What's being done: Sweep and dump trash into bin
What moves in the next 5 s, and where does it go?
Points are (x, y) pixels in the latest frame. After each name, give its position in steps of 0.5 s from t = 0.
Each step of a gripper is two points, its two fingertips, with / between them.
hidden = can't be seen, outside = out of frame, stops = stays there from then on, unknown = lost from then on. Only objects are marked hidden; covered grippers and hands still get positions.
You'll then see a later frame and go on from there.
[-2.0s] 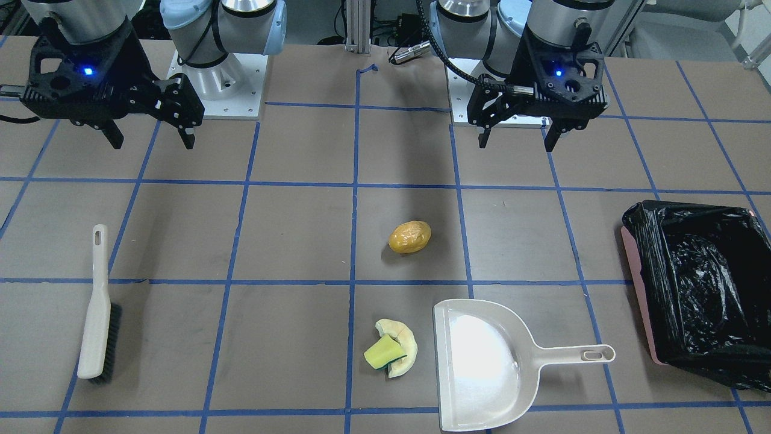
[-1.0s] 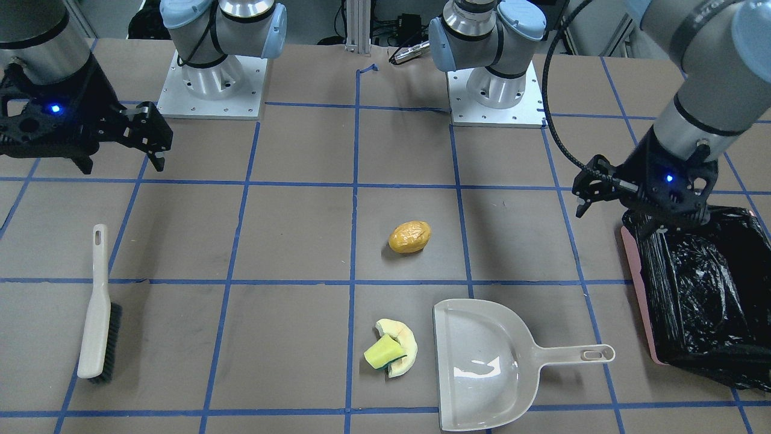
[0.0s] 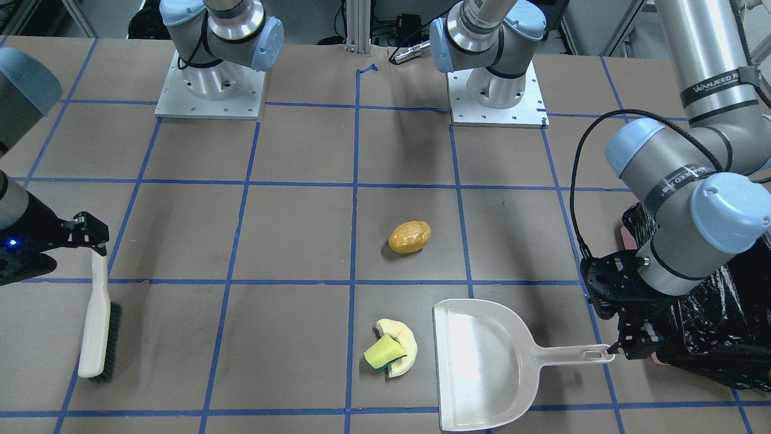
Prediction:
white hand brush with black bristles: (98, 313) (98, 313) (98, 313) (98, 313) (98, 313) (105, 310) (117, 308) (149, 308) (232, 310) (315, 313) (366, 311)
white dustpan: (500, 363) (500, 363) (500, 363) (500, 363) (500, 363) (495, 363) (494, 359) (493, 356) (490, 353) stops
robot's left gripper: (610, 349)/(591, 303) (586, 372)/(573, 325) (566, 381)/(555, 335) (549, 379)/(539, 334) (532, 371)/(522, 329) (527, 364)/(520, 332) (525, 350)/(524, 345) (525, 348)/(523, 343) (522, 346)/(521, 341) stops
robot's right gripper: (103, 253)/(46, 267) (111, 257)/(58, 271) (119, 256)/(69, 269) (124, 256)/(79, 267) (121, 258)/(86, 266) (116, 258)/(97, 262) (111, 252)/(97, 253) (167, 255)/(153, 256) (250, 256)/(237, 257) (328, 258)/(315, 258) (374, 262)/(361, 261)

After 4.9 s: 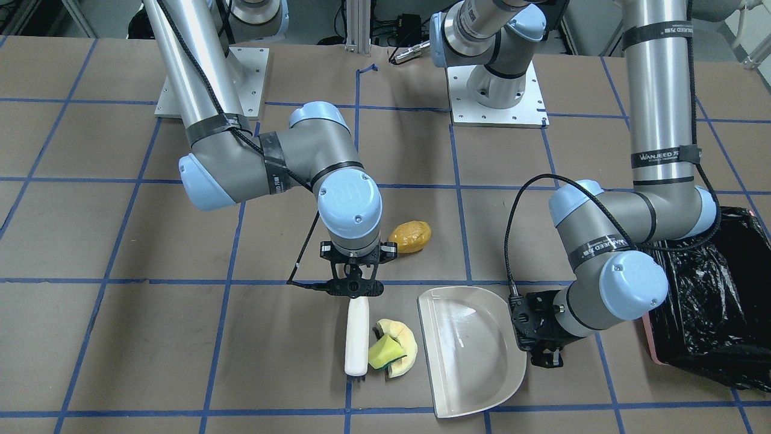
white hand brush with black bristles: (358, 311) (394, 313) (423, 312) (437, 305) (401, 276) (364, 248) (363, 223) (380, 219) (398, 228) (423, 230) (449, 232)
white dustpan: (487, 350) (487, 350) (487, 348) (489, 344) (499, 325) (510, 307) (512, 281) (507, 263) (501, 254) stops
orange-yellow potato: (410, 237) (410, 237) (410, 237) (410, 237) (410, 237) (410, 237) (410, 237) (414, 238) (423, 240) (443, 251) (465, 263)
yellow-green sponge piece: (387, 352) (421, 352) (449, 350) (472, 345) (481, 328) (491, 310) (492, 284) (488, 266) (481, 258) (488, 261) (496, 267)
pale curved fruit slice: (401, 346) (437, 342) (462, 343) (484, 341) (495, 325) (505, 309) (506, 283) (501, 266) (494, 258) (499, 261) (506, 266)
robot's left gripper: (519, 343)/(518, 338) (519, 343)/(518, 338) (518, 341)/(517, 336) (519, 340)/(518, 336) (540, 335)/(539, 330) (555, 314)/(554, 309) (550, 282)/(549, 277) (541, 262)/(541, 258) (535, 258)/(534, 254) stops
robot's right gripper: (367, 262)/(355, 261) (400, 264)/(387, 263) (456, 267)/(444, 265) (448, 255)/(435, 253) (391, 248)/(377, 246) (370, 205)/(358, 203) (383, 170)/(372, 167) (390, 175)/(379, 172) (412, 190)/(401, 187) (460, 192)/(449, 189) (493, 191)/(481, 188)

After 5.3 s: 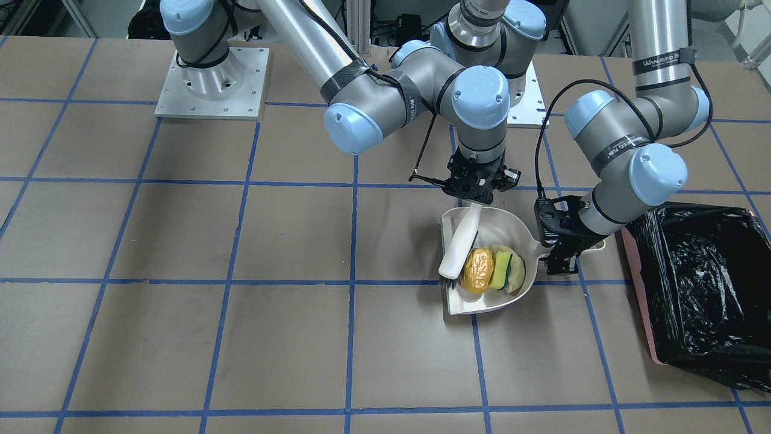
white hand brush with black bristles: (465, 233) (350, 251) (236, 269) (139, 288) (112, 309) (91, 325) stops
white dustpan: (502, 257) (545, 261) (587, 265) (634, 266) (702, 257) (755, 248) (761, 238) (767, 229) (769, 234) (765, 259) (696, 291)
orange-yellow potato: (478, 270) (523, 273) (567, 276) (618, 277) (698, 268) (751, 266) (723, 285) (696, 304) (681, 317) (682, 321) (682, 323)
yellow-green sponge piece: (501, 270) (546, 272) (592, 274) (628, 276) hidden hidden hidden hidden (702, 297) (698, 297) hidden
pale curved fruit slice: (511, 269) (555, 271) (600, 274) (647, 272) (708, 254) (749, 245) (726, 266) (703, 286) (691, 301) (691, 309) (692, 312)
robot's left gripper: (535, 261)/(534, 257) (540, 265)/(539, 261) (572, 267)/(570, 263) (668, 258)/(665, 253) (741, 231)/(737, 227) outside outside outside outside outside outside
robot's right gripper: (488, 191)/(476, 188) (438, 195)/(427, 191) (308, 203)/(294, 199) (161, 227)/(145, 225) (120, 260)/(106, 258) (119, 274)/(105, 273) (105, 274)/(92, 273) (108, 273)/(94, 273) (112, 273)/(98, 272) (113, 277)/(100, 277) (117, 281)/(91, 280)

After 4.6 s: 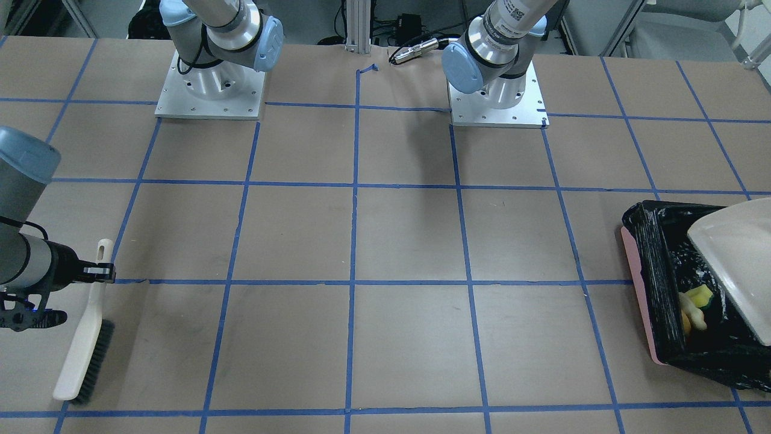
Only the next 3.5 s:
white dustpan: (764, 265) (676, 298) (589, 332) (517, 357) (504, 352) (498, 350) stops
robot's left gripper: outside (766, 309)/(762, 303) (629, 349)/(626, 343) (554, 352)/(553, 347) (537, 352)/(537, 347) (539, 355)/(537, 343) (556, 358)/(545, 319) (560, 308)/(532, 269)
robot's right gripper: (113, 278)/(100, 278) (118, 281)/(87, 280) (116, 279)/(67, 278) (86, 267)/(29, 265) (50, 195)/outside (154, 178)/(85, 172) (188, 178)/(122, 175) (206, 177)/(144, 177)

